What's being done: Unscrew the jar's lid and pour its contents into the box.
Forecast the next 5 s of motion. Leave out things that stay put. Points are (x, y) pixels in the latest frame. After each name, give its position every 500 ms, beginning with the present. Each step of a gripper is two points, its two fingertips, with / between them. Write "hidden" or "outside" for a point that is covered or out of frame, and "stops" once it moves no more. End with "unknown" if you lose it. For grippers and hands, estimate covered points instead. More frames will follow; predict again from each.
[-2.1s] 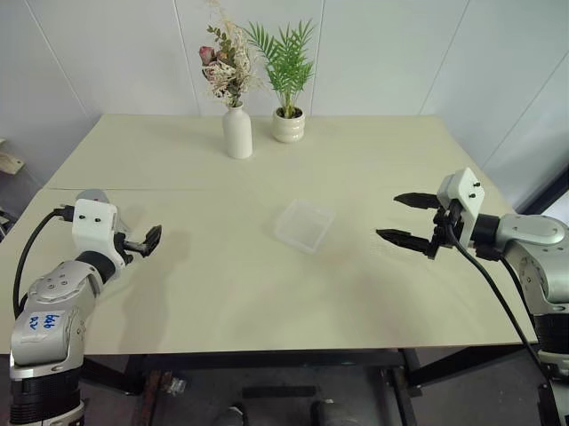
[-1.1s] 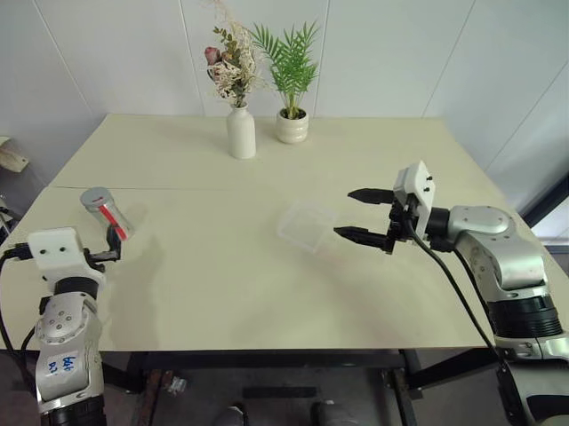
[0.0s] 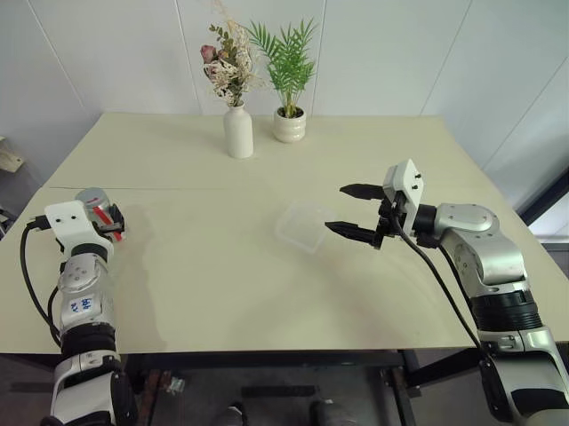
silver jar with red stripe: (108, 218) (108, 218) (108, 217) (126, 209) (199, 193) (230, 209) (261, 225) (280, 236) (283, 239) stops
round grey lid with red mark: (93, 198) (93, 198) (94, 197) (114, 189) (195, 169) (227, 184) (260, 199) (280, 211) (283, 214) stops
left gripper: (114, 203)/(68, 211) (120, 201)/(75, 208) (120, 201)/(78, 206) (135, 198)/(108, 198) (212, 186)/(191, 174) (244, 204)/(225, 189) (275, 223)/(258, 205) (293, 236)/(279, 216) (295, 240)/(282, 219) stops
right gripper: (325, 224)/(339, 189) (323, 223)/(337, 188) (322, 220)/(335, 185) (324, 221)/(339, 185) (328, 216)/(345, 179) (307, 215)/(327, 180) (286, 215)/(309, 181) (269, 217)/(294, 183) (258, 221)/(283, 188) (256, 224)/(280, 192) (257, 222)/(276, 195)

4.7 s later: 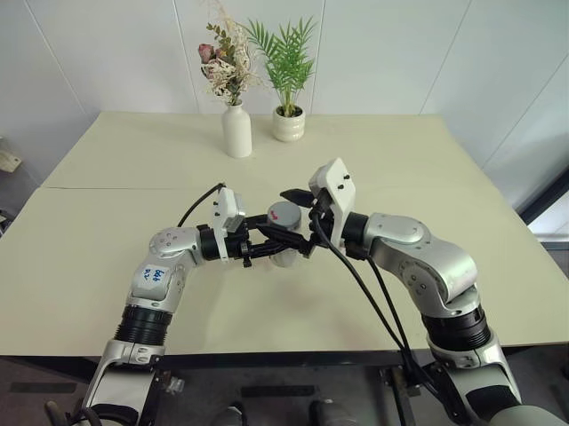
left gripper: (296, 241)/(284, 219) (296, 241)/(284, 219) (298, 243)/(285, 220) (299, 246)/(287, 221) (302, 248)/(291, 222) (304, 250)/(293, 223) (302, 249)/(292, 223) (301, 247)/(291, 221) (301, 242)/(290, 218) stops
right gripper: (256, 225)/(279, 193) (257, 219)/(275, 196) (260, 223)/(273, 199) (262, 227)/(272, 201) (267, 232)/(272, 203) (271, 234)/(273, 205) (268, 240)/(272, 204) (266, 240)/(271, 200) (266, 232)/(272, 190) (265, 228)/(272, 186) (265, 227)/(271, 186)

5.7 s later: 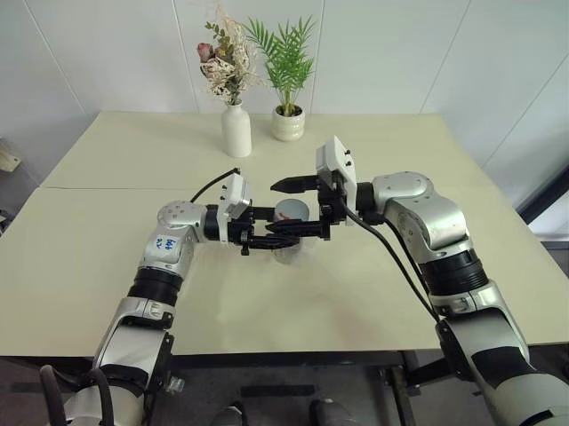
right gripper: (265, 226)/(269, 187) (265, 226)/(269, 187) (284, 231)/(288, 193) (281, 232)/(285, 192) (266, 223)/(271, 182) (267, 221)/(272, 181) (282, 225)/(287, 187) (298, 229)/(302, 194) (296, 227)/(301, 191) (280, 223)/(285, 187) (263, 219)/(270, 183)

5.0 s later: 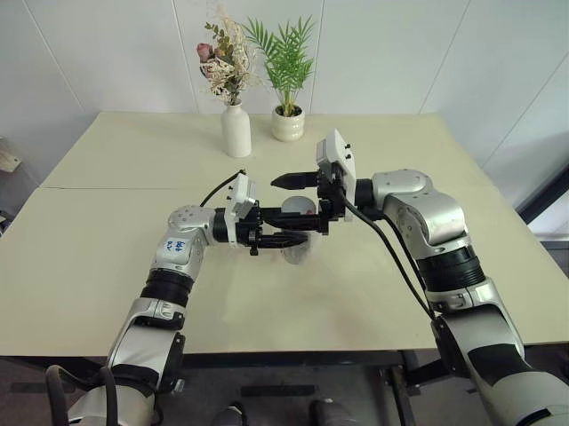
right gripper: (263, 219)/(270, 183) (271, 218)/(276, 181) (293, 222)/(300, 186) (304, 222)/(312, 187) (288, 217)/(295, 181) (275, 214)/(279, 175) (274, 215)/(279, 175) (281, 216)/(288, 178) (296, 216)/(305, 180) (306, 217)/(316, 182) (302, 219)/(311, 183)

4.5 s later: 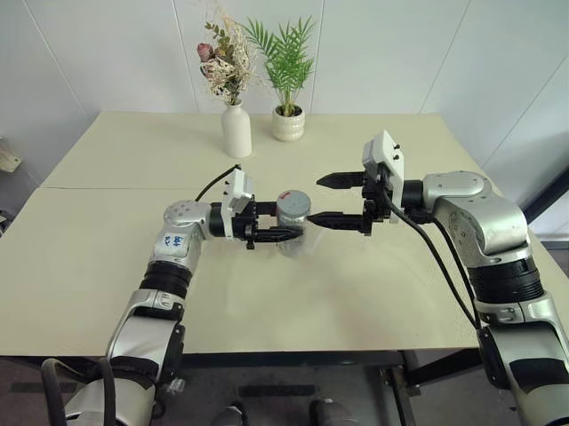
right gripper: (306, 217)/(316, 182) (302, 219)/(311, 183) (284, 208)/(295, 170) (273, 211)/(284, 175) (274, 211)/(285, 174) (278, 212)/(288, 175) (284, 214)/(294, 178) stops

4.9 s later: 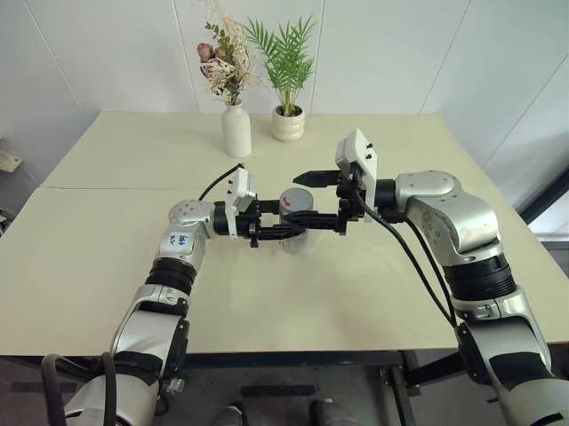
silver jar with red stripe: (295, 226) (295, 226) (295, 226) (294, 227) (293, 227) (290, 226) (289, 224) (289, 220) (289, 216) (288, 232) (284, 240)
round grey lid with red mark: (296, 201) (296, 201) (296, 201) (295, 201) (293, 201) (291, 201) (291, 198) (291, 193) (292, 187) (309, 149) (339, 145)
left gripper: (307, 229)/(297, 207) (307, 229)/(297, 207) (307, 229)/(297, 207) (305, 229)/(296, 207) (304, 230)/(294, 208) (302, 229)/(292, 207) (302, 227)/(291, 205) (302, 222)/(290, 200) (302, 217)/(290, 195) (300, 234)/(290, 214) (296, 245)/(285, 225)
right gripper: (282, 217)/(293, 180) (280, 216)/(290, 179) (282, 213)/(288, 187) (281, 213)/(286, 188) (280, 214)/(284, 188) (278, 214)/(282, 188) (278, 210)/(281, 184) (279, 205)/(282, 179) (280, 199)/(282, 173) (295, 163)/(301, 134) (322, 159)/(332, 130)

